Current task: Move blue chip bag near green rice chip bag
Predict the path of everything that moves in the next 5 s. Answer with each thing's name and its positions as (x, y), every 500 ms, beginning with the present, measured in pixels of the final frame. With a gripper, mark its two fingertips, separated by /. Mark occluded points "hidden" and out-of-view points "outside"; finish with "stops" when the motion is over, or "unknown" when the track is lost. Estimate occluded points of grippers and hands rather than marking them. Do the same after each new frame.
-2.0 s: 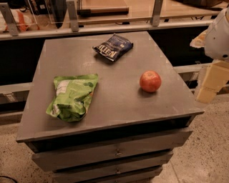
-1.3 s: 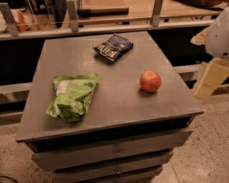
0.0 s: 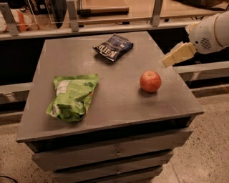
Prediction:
robot gripper with yellow fingers: (161, 65)/(186, 28) (145, 57)/(172, 24) (131, 53)/(157, 22) (130, 52)/(157, 22) (128, 52)/(156, 24) (123, 46)/(150, 23) (119, 43)/(145, 22) (117, 45)/(142, 24) (115, 50)/(138, 27) (112, 53)/(133, 30) (109, 55)/(128, 31)

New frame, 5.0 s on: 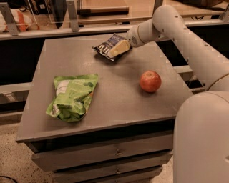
blue chip bag: (113, 48) (112, 48) (111, 47) (110, 45) (109, 44) (103, 40) (96, 36) (91, 40) (83, 51) (81, 62) (81, 66)
robot gripper with yellow fingers: (109, 55)/(128, 31) (108, 58)/(123, 34) (108, 57)/(119, 38) (110, 54)/(117, 41) (111, 50)/(114, 45) (107, 45)/(109, 41) (101, 41)/(103, 36) (96, 45)/(98, 41) (91, 56)/(91, 51) (88, 66)/(88, 61) (88, 69)/(88, 64)

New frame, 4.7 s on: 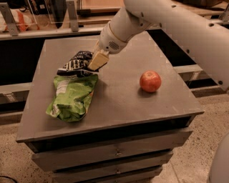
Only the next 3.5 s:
blue chip bag: (81, 65) (81, 67) (83, 67) (85, 68) stops
robot gripper with yellow fingers: (88, 68)/(88, 63) (88, 70)/(88, 65) (89, 71)/(89, 65) (93, 75)/(94, 54) (101, 75)/(104, 37) (110, 70)/(115, 28) (115, 62)/(127, 20) (117, 57)/(133, 17)

